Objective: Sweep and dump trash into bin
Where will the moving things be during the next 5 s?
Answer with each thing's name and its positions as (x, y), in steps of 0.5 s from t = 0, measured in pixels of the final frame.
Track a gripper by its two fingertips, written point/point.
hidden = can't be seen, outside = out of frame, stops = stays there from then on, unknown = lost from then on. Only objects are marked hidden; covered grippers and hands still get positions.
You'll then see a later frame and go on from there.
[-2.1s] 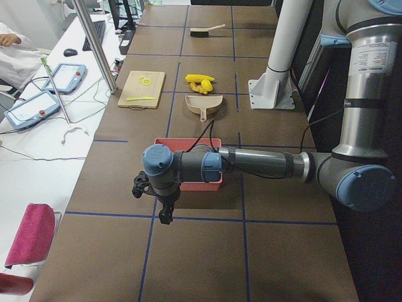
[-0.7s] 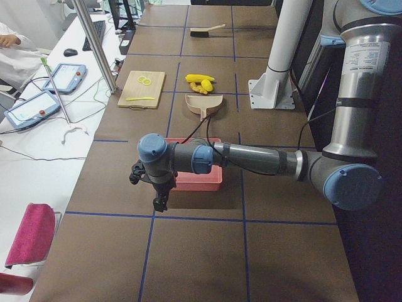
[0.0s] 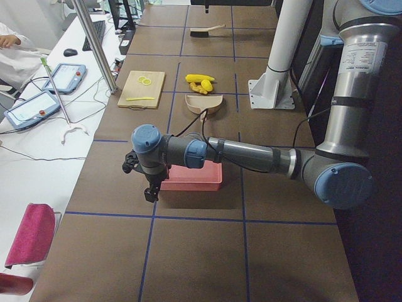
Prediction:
robot's left gripper: (156, 200)/(166, 180) (156, 199)/(166, 179) (156, 198)/(166, 178) (155, 197)/(166, 177) (153, 194)/(164, 175) (152, 189)/(164, 170) (147, 167)/(162, 153) (160, 136)/(177, 128) (174, 109)/(191, 104) (190, 103)/(206, 101) (196, 106)/(211, 105)
robot's right gripper: (207, 14)/(207, 9) (212, 26)/(212, 20) (214, 34)/(214, 28) (215, 36)/(214, 32) (214, 35)/(214, 33) (214, 34)/(214, 33) (212, 36)/(212, 34) stops

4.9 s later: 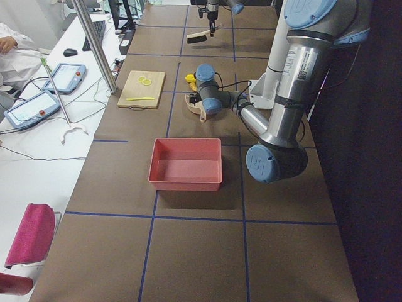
beige hand brush with black bristles: (202, 36) (202, 36) (202, 36) (202, 36) (202, 36) (202, 36) (202, 36) (203, 36) (204, 39) (206, 47) (207, 54)
robot's left gripper: (195, 105)/(211, 104) (195, 109)/(211, 109) (197, 116)/(212, 115) (198, 117)/(212, 116) (203, 115)/(208, 115) (199, 113)/(204, 113) (199, 111)/(205, 111) stops
robot's right gripper: (212, 38)/(212, 36) (212, 38)/(212, 36) (212, 38)/(212, 36) (212, 38)/(212, 36) (212, 38)/(212, 36) (212, 38)/(212, 36) (212, 38)/(212, 36) (213, 38)/(212, 36) (215, 40)/(215, 39) (217, 49)/(217, 47) (220, 57)/(220, 56)

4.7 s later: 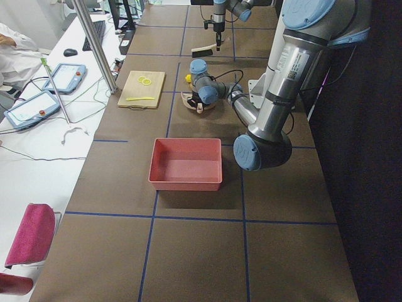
beige hand brush with black bristles: (207, 50) (207, 57) (208, 64) (209, 70) (209, 75) (210, 80) (211, 83) (212, 85) (213, 86) stops
yellow corn cob: (200, 78) (200, 78) (200, 78) (200, 78) (199, 83) (198, 87) (198, 89) (197, 90) (196, 92) stops
robot's right gripper: (218, 53)/(218, 51) (222, 61)/(222, 60) (221, 70)/(221, 69) (219, 75)/(219, 73) (217, 79)/(217, 77) (218, 82)/(218, 81) (221, 86)/(220, 85) (223, 88)/(223, 87) (223, 90)/(223, 88) (221, 92)/(221, 90) (221, 94)/(220, 92)

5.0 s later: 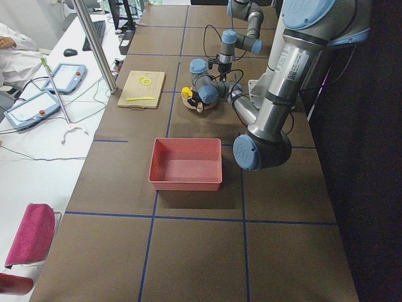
beige hand brush with black bristles: (211, 88) (212, 85) (213, 82) (213, 78) (211, 73) (209, 68) (207, 64) stops
beige dustpan: (199, 101) (199, 101) (199, 101) (198, 99) (195, 93) (192, 87) (185, 83) (172, 93) (159, 103) (150, 120) (145, 141)
yellow corn cob: (195, 94) (195, 94) (195, 94) (195, 92) (191, 86) (188, 79) (181, 76) (168, 83) (155, 91) (146, 108) (142, 129)
tan ginger root: hidden hidden hidden hidden hidden hidden (178, 83) (166, 91) (153, 100) (143, 117) (138, 138)
robot's left gripper: (198, 110)/(203, 109) (198, 110)/(203, 109) (198, 109)/(203, 109) (197, 109)/(203, 109) (197, 106)/(202, 106) (196, 100)/(201, 100) (190, 96)/(195, 95) (180, 103)/(186, 102) (168, 113)/(174, 111) (160, 131)/(166, 129) (158, 157)/(165, 154)
robot's right gripper: (221, 94)/(220, 92) (222, 89)/(222, 87) (223, 85)/(223, 83) (223, 82)/(223, 80) (222, 76)/(221, 73) (220, 71)/(219, 69) (218, 67)/(218, 65) stops

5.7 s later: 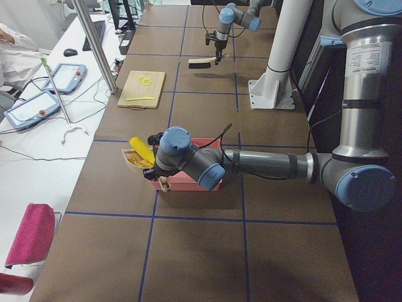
beige dustpan: (146, 163) (155, 166) (163, 169) (163, 172) (162, 171) (161, 170) (159, 142) (159, 115) (173, 110) (187, 106) (202, 101)
yellow corn cob: (144, 151) hidden hidden (168, 151) hidden hidden hidden (168, 151) stops
tan ginger root: (139, 161) hidden hidden hidden hidden hidden hidden (178, 164) stops
robot's left gripper: (155, 180)/(163, 178) (158, 189)/(166, 189) (159, 187)/(167, 188) (157, 189)/(165, 191) (155, 190)/(163, 192) (156, 187)/(163, 188) (157, 162)/(165, 162) (162, 129)/(169, 128) (178, 112)/(185, 111) (191, 110)/(197, 110) (201, 112)/(207, 112)

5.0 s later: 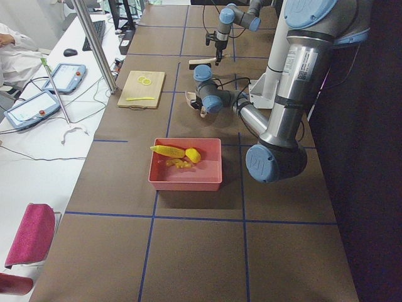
beige hand brush with black bristles: (205, 62) (205, 62) (205, 62) (205, 62) (205, 62) (205, 62) (205, 62) (204, 62) (203, 60) (200, 50) (197, 40)
robot's left gripper: (201, 112)/(207, 112) (205, 112)/(210, 112) (202, 110)/(211, 110) (197, 107)/(212, 106) (191, 104)/(207, 101) (170, 117)/(186, 111) (153, 153)/(167, 142) (156, 199)/(164, 180) (167, 217)/(173, 195) (175, 223)/(180, 200) (182, 229)/(187, 206)
robot's right gripper: (217, 66)/(217, 64) (217, 66)/(217, 64) (217, 66)/(217, 64) (217, 66)/(217, 64) (217, 66)/(217, 64) (217, 66)/(217, 64) (217, 66)/(217, 64) (216, 66)/(216, 64) (215, 64)/(215, 62) (211, 55)/(211, 53) (207, 42)/(206, 40)

